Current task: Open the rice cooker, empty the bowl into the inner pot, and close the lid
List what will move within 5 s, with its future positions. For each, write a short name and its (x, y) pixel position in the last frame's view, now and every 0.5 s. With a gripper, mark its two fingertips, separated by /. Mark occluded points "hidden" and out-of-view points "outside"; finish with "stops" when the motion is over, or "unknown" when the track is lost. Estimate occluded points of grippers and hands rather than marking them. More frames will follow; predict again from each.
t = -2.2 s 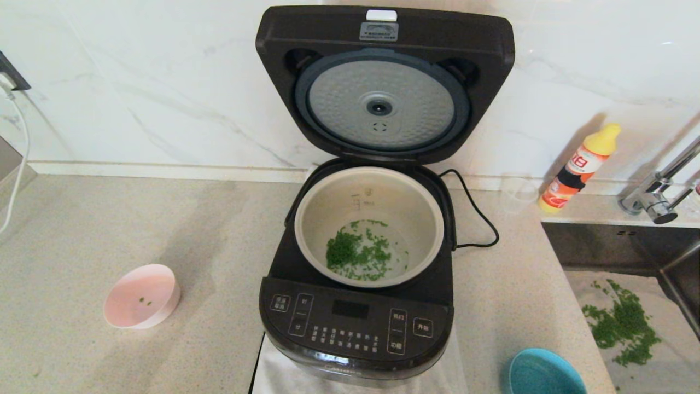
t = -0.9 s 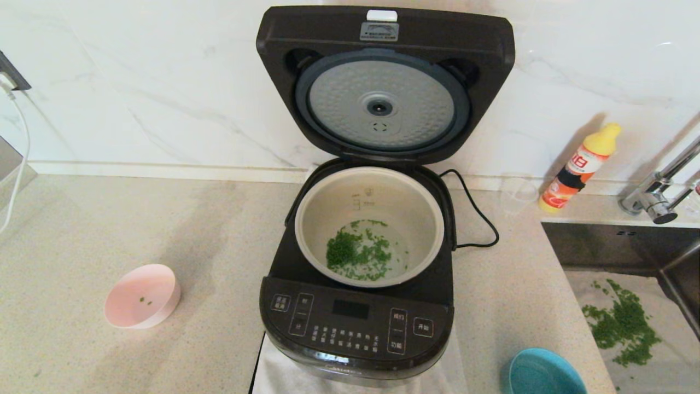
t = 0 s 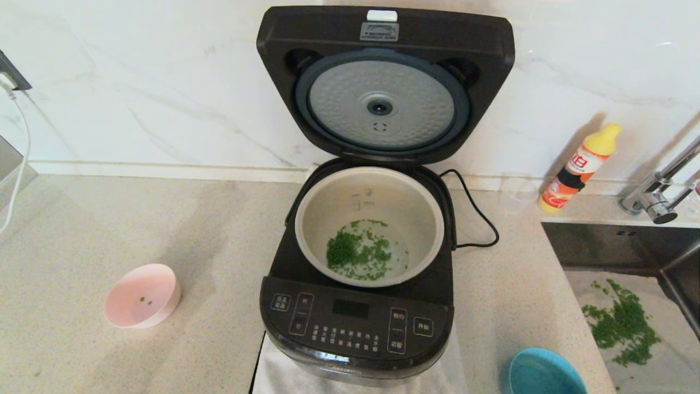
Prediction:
black rice cooker lid: (384, 81) (384, 81) (384, 81) (384, 81) (384, 81) (384, 81) (384, 81) (384, 82) (383, 89) (379, 112) (371, 164)
left gripper: outside outside outside outside outside (310, 1)/(310, 4) (311, 7)/(311, 11) (311, 17)/(311, 23) (306, 38)/(306, 44) (296, 70)/(296, 75) (288, 130)/(288, 135)

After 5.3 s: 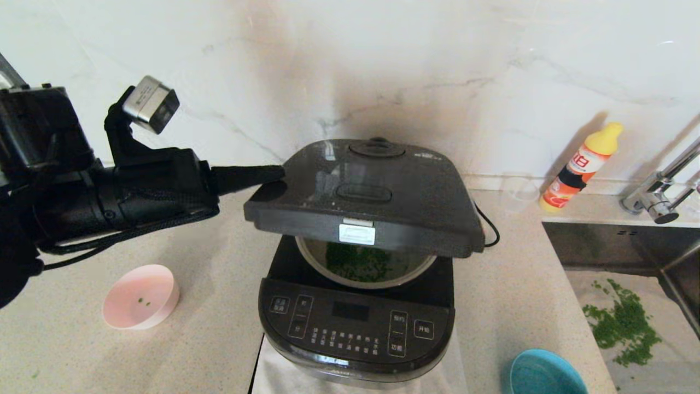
black rice cooker lid: (366, 199) (366, 214) (367, 218) (376, 146) (385, 74) (385, 74) (385, 74) (385, 74) (386, 78) (387, 85) (389, 93)
left gripper: (283, 170)/(283, 174) (283, 228)/(283, 232) (283, 274)/(283, 278) (280, 247)/(280, 251) (277, 220)/(277, 224) (243, 39)/(244, 44) (264, 3)/(264, 8) (298, 3)/(298, 8) (318, 10)/(318, 15) (318, 28)/(318, 33) (318, 46)/(318, 52)

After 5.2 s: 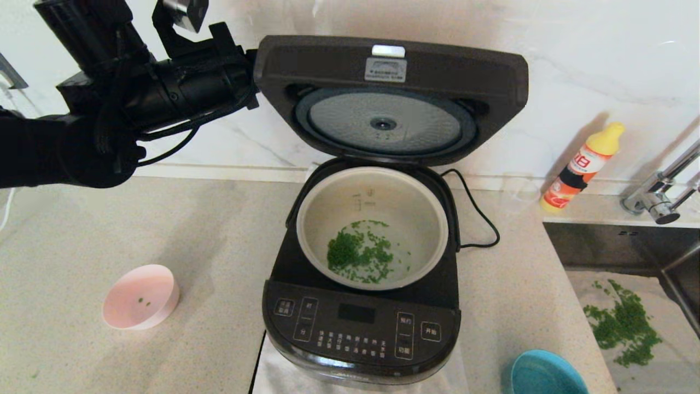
black rice cooker lid: (389, 96) (381, 137) (373, 190) (369, 218) (368, 229) stops
left gripper: (318, 54)/(318, 59) (309, 96)/(309, 100) (305, 155)/(305, 160) (314, 214)/(314, 218) (320, 264)/(320, 267) (319, 267)/(319, 270) (278, 146)/(279, 150) outside outside outside outside

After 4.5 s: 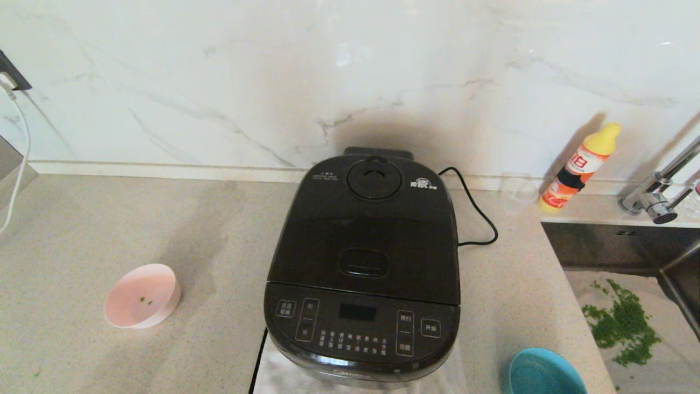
right gripper: outside outside outside outside outside outside (479, 291)/(479, 294) (470, 309)/(470, 312) (455, 318)/(455, 322) (451, 323)/(451, 326) (450, 326)/(450, 329)

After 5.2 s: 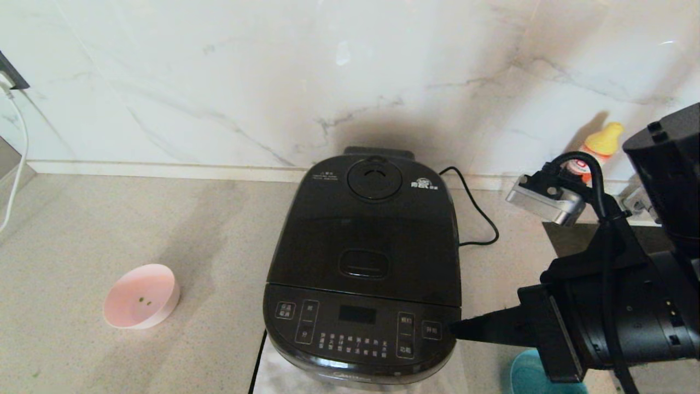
right gripper: (450, 327)/(450, 331) (454, 340)/(454, 343) (454, 346)/(454, 350) (454, 352)/(454, 355) (442, 340)/(442, 343) (430, 329)/(430, 332) (427, 327)/(427, 331) (427, 328)/(427, 332) (430, 332)/(430, 335) stops

